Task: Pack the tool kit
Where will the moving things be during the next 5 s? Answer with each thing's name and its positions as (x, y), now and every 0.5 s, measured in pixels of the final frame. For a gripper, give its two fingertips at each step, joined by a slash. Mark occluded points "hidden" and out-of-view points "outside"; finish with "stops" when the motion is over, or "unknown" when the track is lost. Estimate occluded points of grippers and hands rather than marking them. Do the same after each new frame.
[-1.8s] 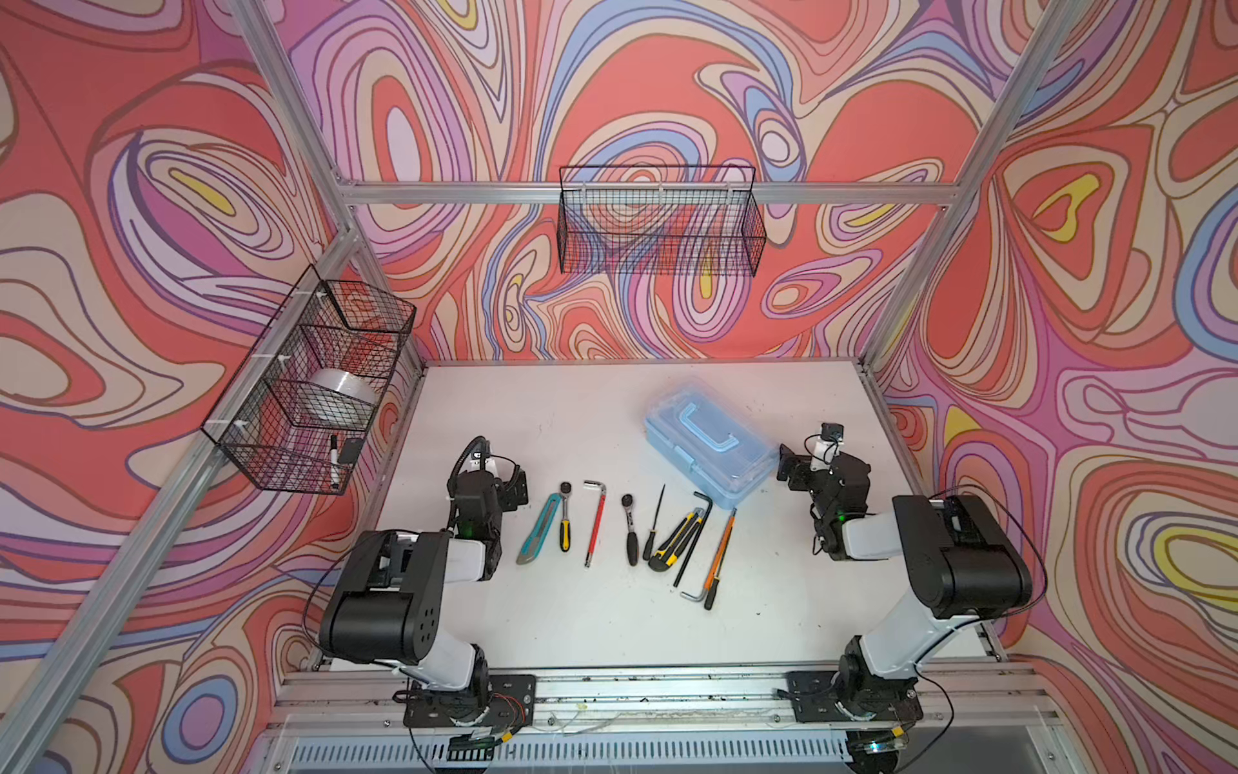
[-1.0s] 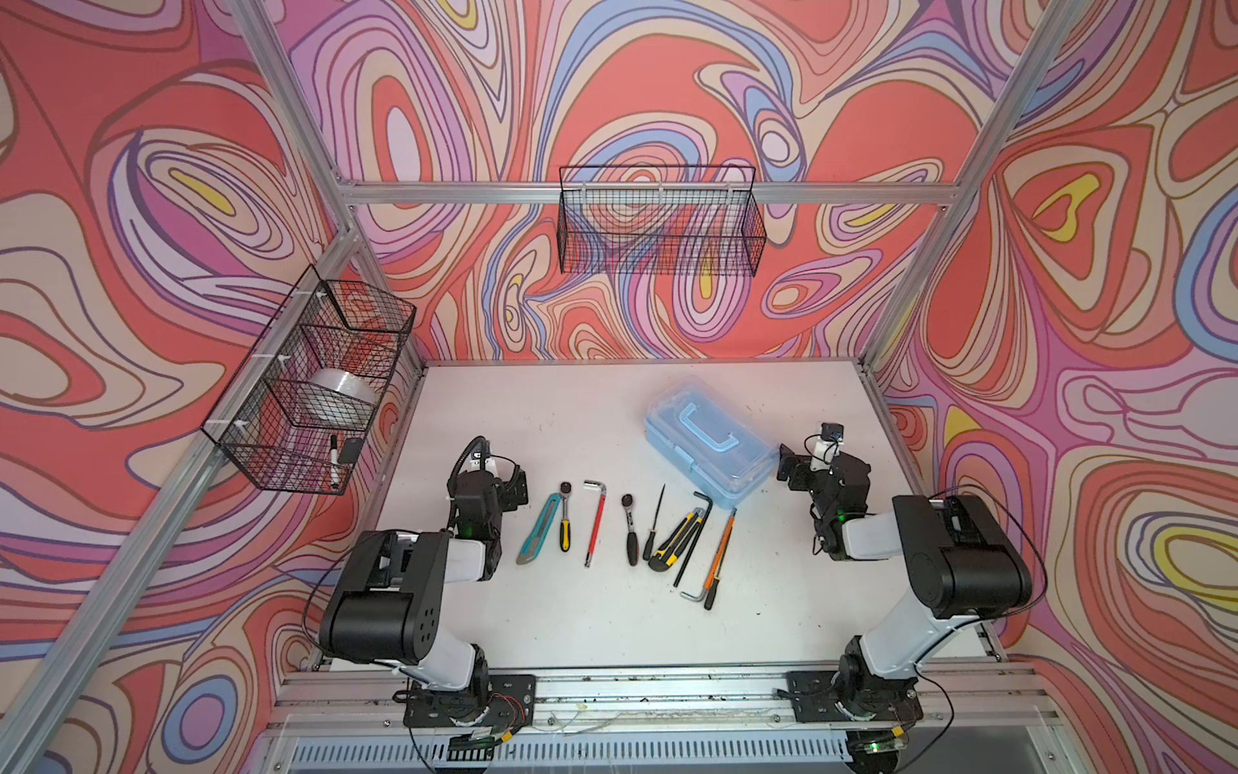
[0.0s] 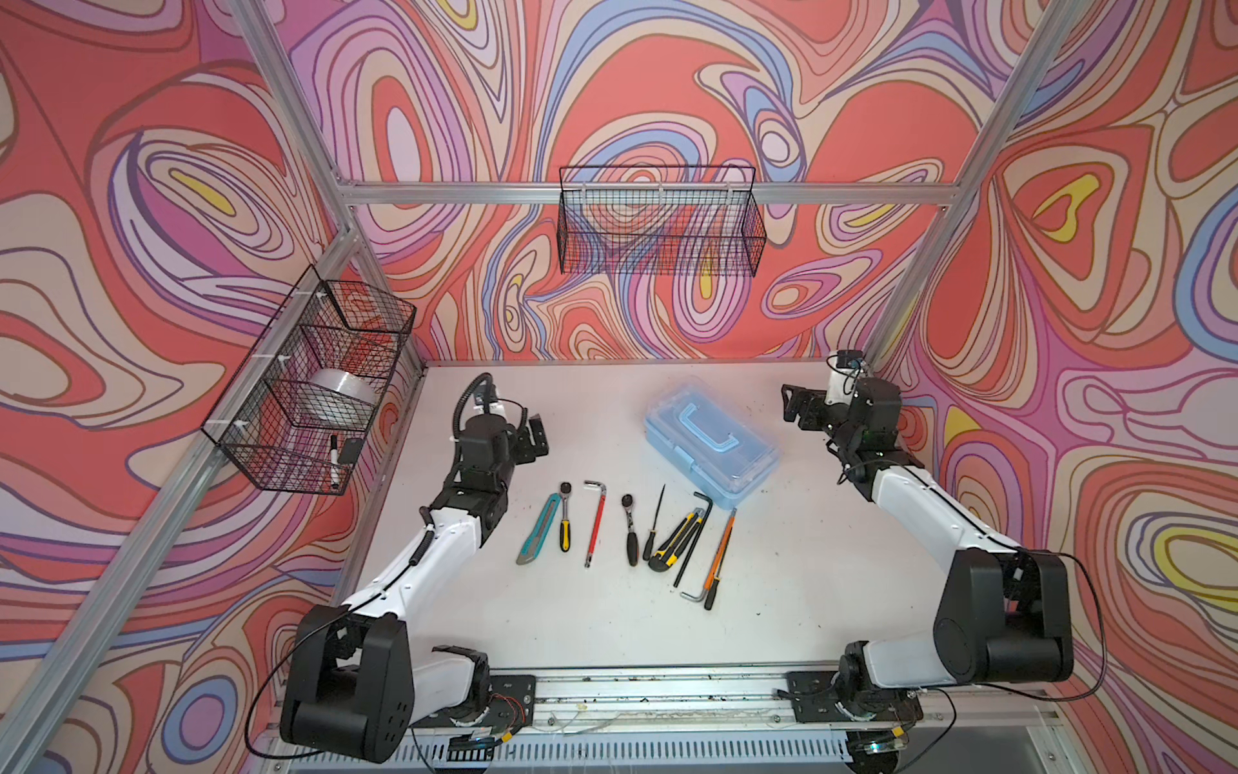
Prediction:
blue toolbox with clear lid: (710, 445) (710, 445) (714, 445) (720, 445) (744, 450) (763, 453) stops
robot's left gripper: (487, 425)/(536, 418) (594, 442)/(638, 446) (643, 447)/(674, 453) (667, 450)/(693, 456) (686, 446)/(713, 453) (681, 455)/(709, 465) (692, 462)/(723, 470) (691, 469)/(719, 466) (705, 461)/(728, 452) (713, 458)/(732, 444) (718, 461)/(735, 445)
robot's right gripper: (783, 388)/(825, 390) (714, 404)/(751, 394) (711, 426)/(745, 410) (714, 422)/(743, 409) (750, 428)/(784, 423) (765, 438)/(805, 440) (763, 435)/(805, 438) (763, 434)/(799, 438) (773, 431)/(803, 438) stops

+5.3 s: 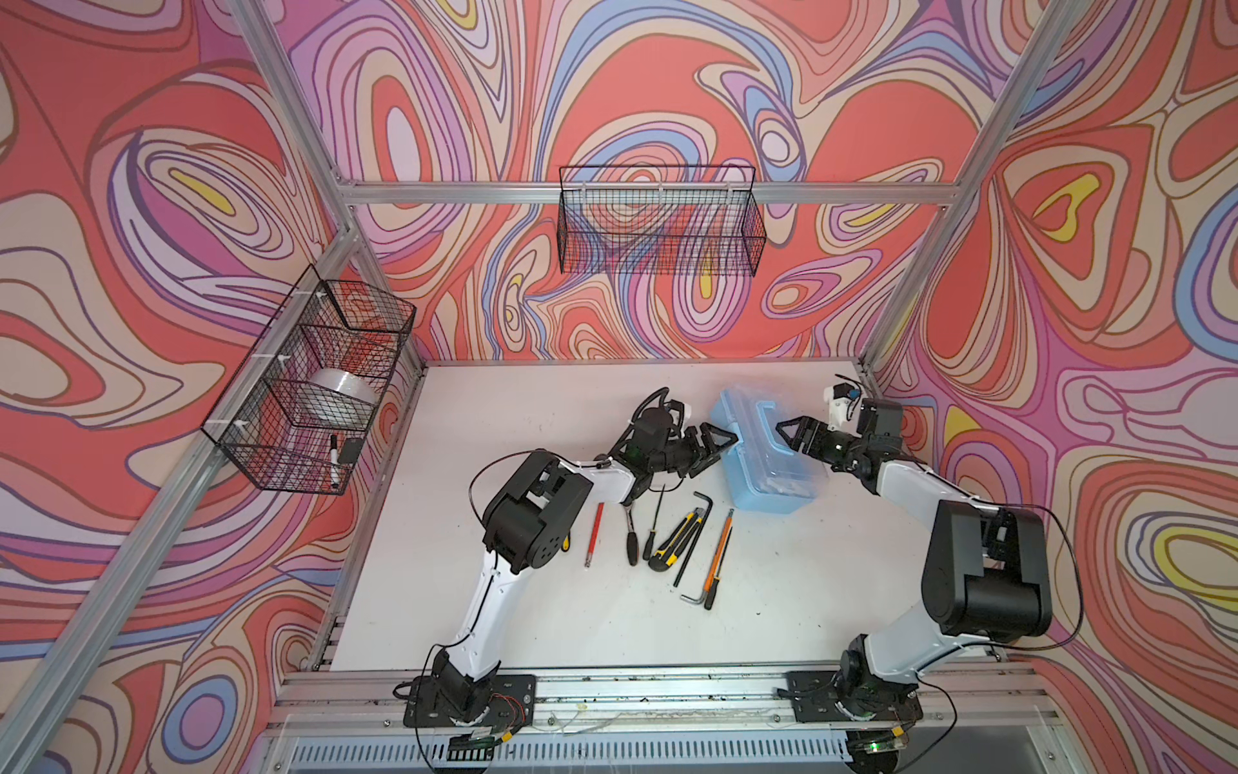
robot's left gripper: (721, 457)/(737, 440) (727, 445)/(739, 428) (730, 439)/(738, 419) (732, 434)/(734, 413) stops

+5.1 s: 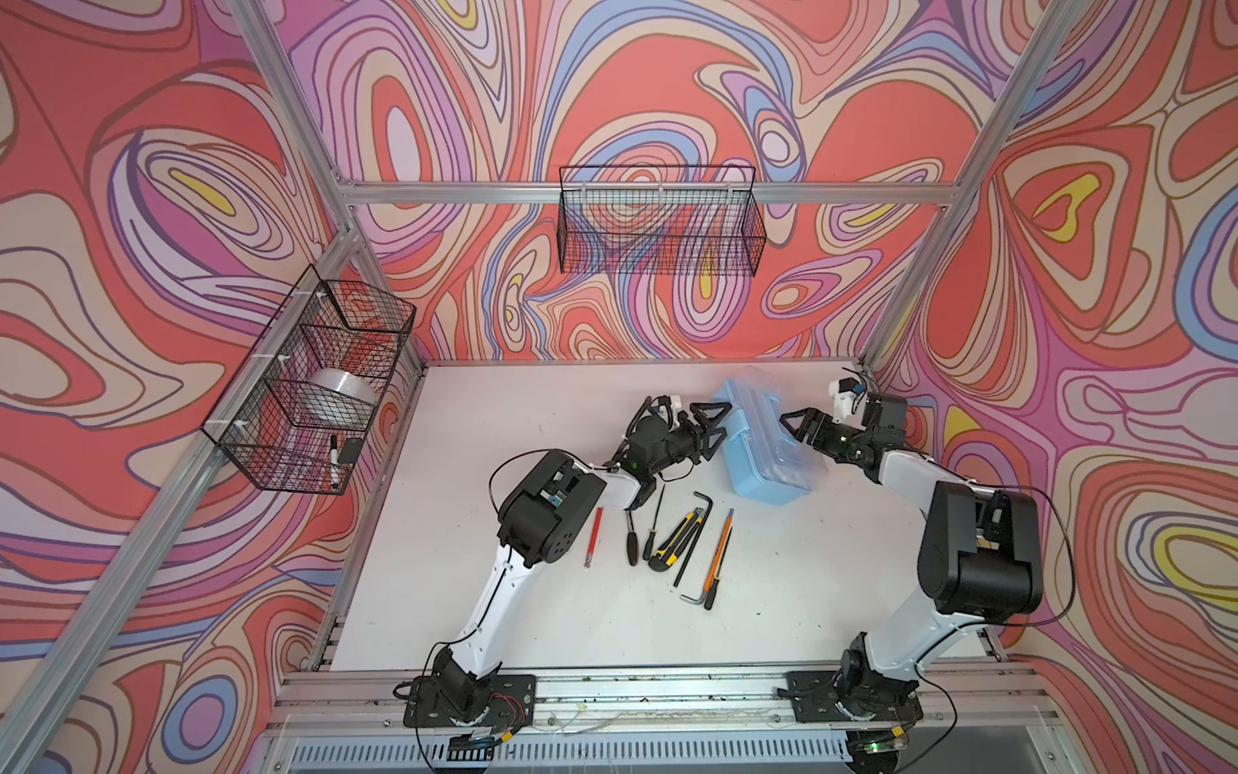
robot's left gripper: (731, 429)/(733, 406) (735, 422)/(736, 400) (728, 424)/(727, 400) (717, 426)/(720, 402) (713, 431)/(724, 408) (696, 430)/(726, 418) (685, 433)/(724, 439) (688, 436)/(727, 451) (694, 439)/(731, 455) (701, 430)/(739, 445) (699, 424)/(738, 436)

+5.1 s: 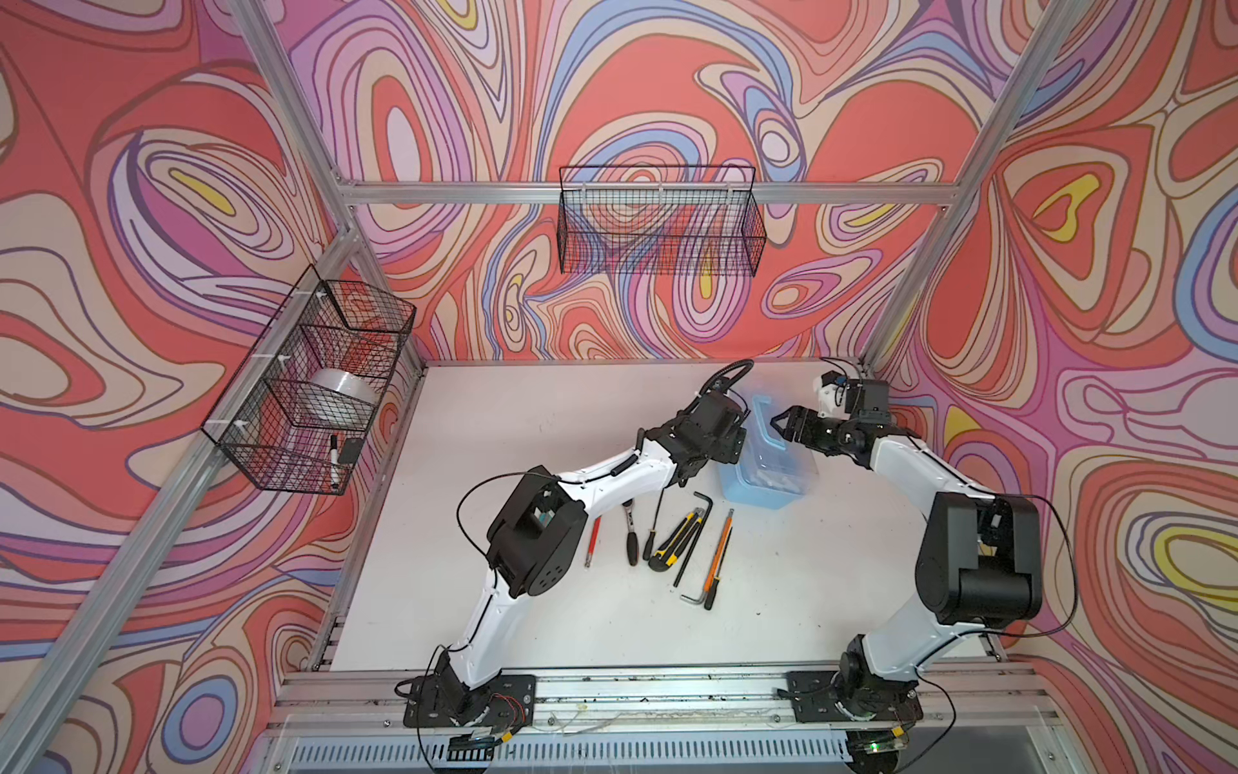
robot's left gripper: (698, 423)/(737, 435) (688, 426)/(728, 433) (670, 448)/(709, 454) (681, 441)/(720, 445) (684, 437)/(722, 440) (681, 444)/(719, 447) (672, 445)/(710, 447) (684, 421)/(722, 420) (738, 409)/(770, 401) (771, 413)/(796, 402) (782, 411)/(797, 403)
robot's right gripper: (774, 424)/(800, 434) (774, 423)/(800, 433) (773, 423)/(798, 433) (772, 422)/(795, 436) (783, 420)/(800, 438) (800, 411)/(810, 431) stops

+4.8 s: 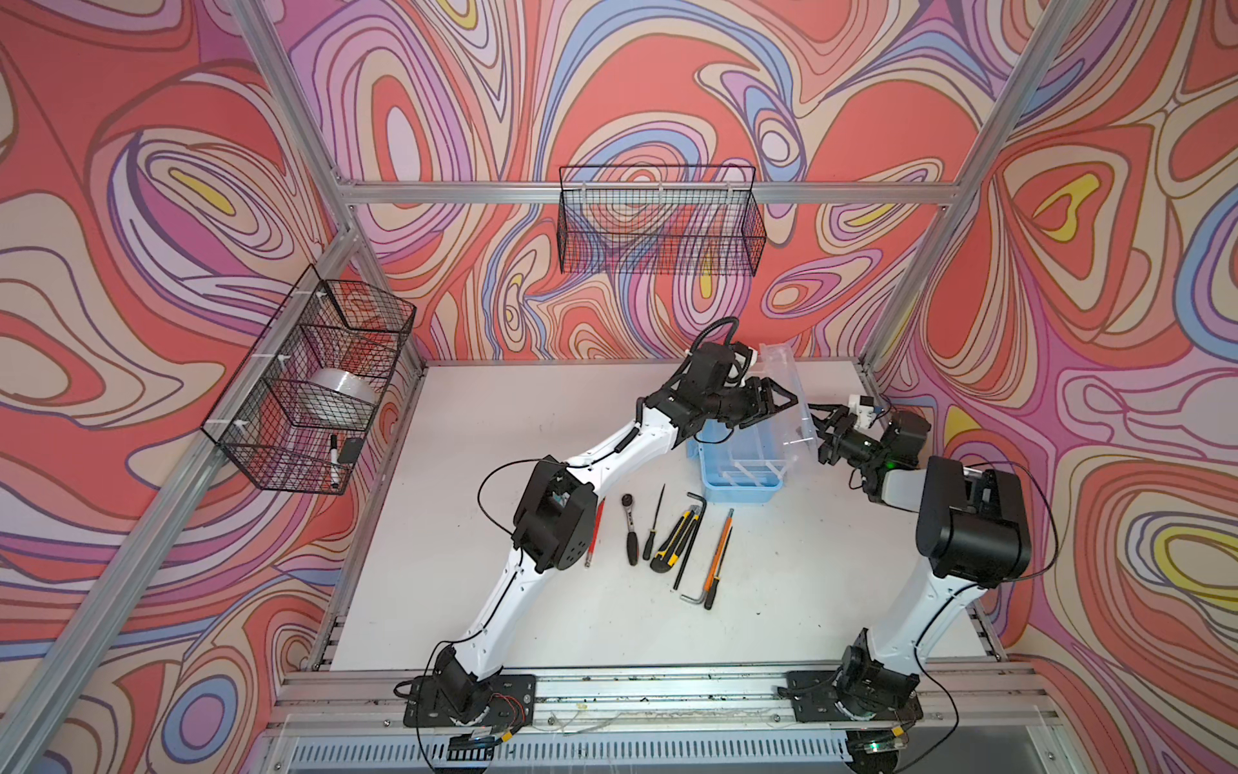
blue toolbox with clear lid: (750, 430) (747, 430) (743, 430) (741, 430) (741, 430) (741, 430) (723, 424) (704, 426) stops
robot's left gripper: (778, 411)/(798, 402) (787, 408)/(795, 404) (789, 406)/(792, 403) (788, 407)/(791, 405) (790, 408)/(794, 406) (789, 409)/(792, 406) (779, 413)/(782, 412) (763, 430)/(779, 425) (736, 431)/(764, 423) (657, 416)/(687, 405) (616, 414)/(646, 405)
robot's right gripper: (799, 406)/(797, 427) (795, 404)/(792, 426) (791, 406)/(792, 430) (795, 406)/(811, 431) (819, 429)/(851, 454) (816, 431)/(845, 454) (816, 434)/(846, 456) (816, 434)/(846, 456) (814, 434)/(840, 455) (799, 430)/(818, 448) (779, 429)/(797, 446)

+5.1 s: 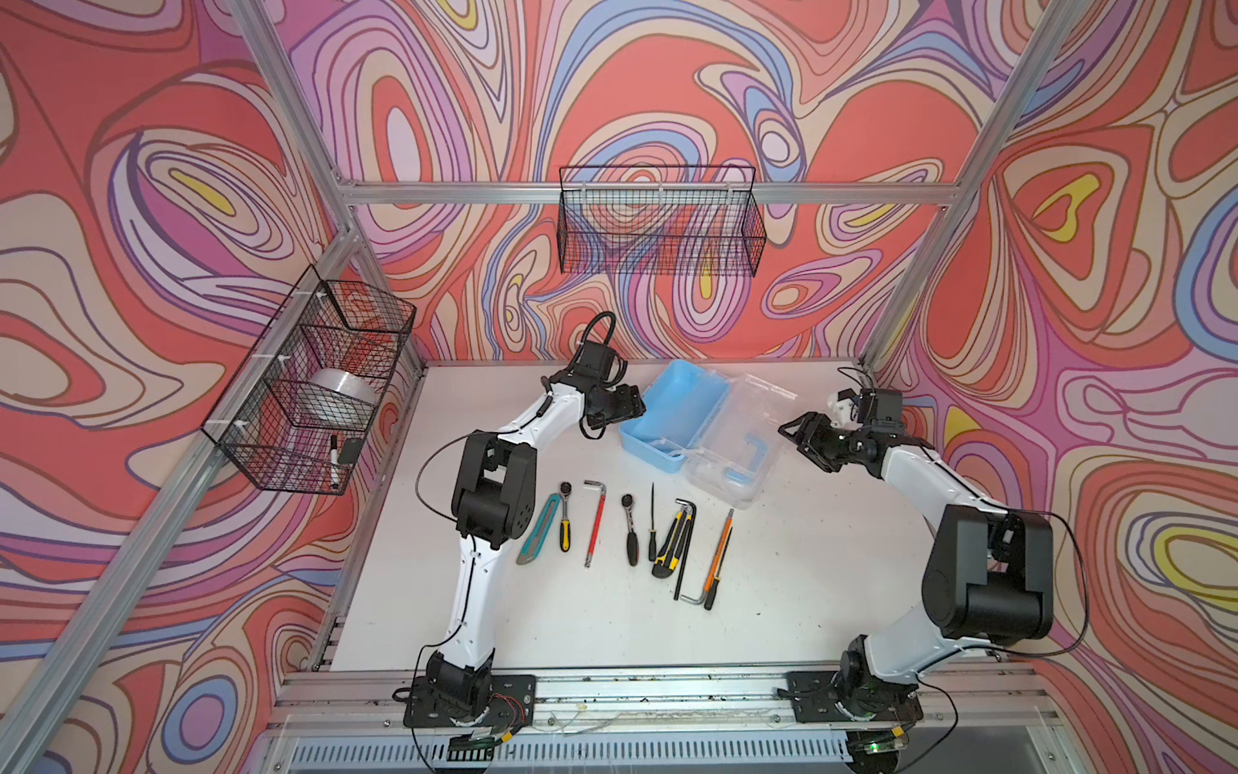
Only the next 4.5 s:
blue toolbox with clear lid: (706, 430) (710, 432) (735, 435) (756, 437) stops
orange and black screwdriver: (720, 563) (720, 563) (720, 563) (720, 563) (720, 563) (720, 563) (720, 563) (721, 563) (733, 561) (753, 555)
robot's left gripper: (616, 418)/(645, 409) (631, 429)/(656, 422) (659, 464)/(683, 460) (685, 474)/(711, 469) (700, 479)/(727, 474) (682, 475)/(721, 469) (642, 469)/(686, 466) (626, 478)/(670, 475) (617, 479)/(662, 477) (611, 484)/(655, 483)
robot's right gripper: (780, 429)/(796, 446) (776, 426)/(791, 443) (796, 410)/(817, 432) (817, 414)/(845, 436) (820, 444)/(843, 467) (754, 521)/(778, 539) (711, 583)/(734, 592) (710, 586)/(724, 592) (720, 581)/(724, 582) (751, 580)/(754, 581)

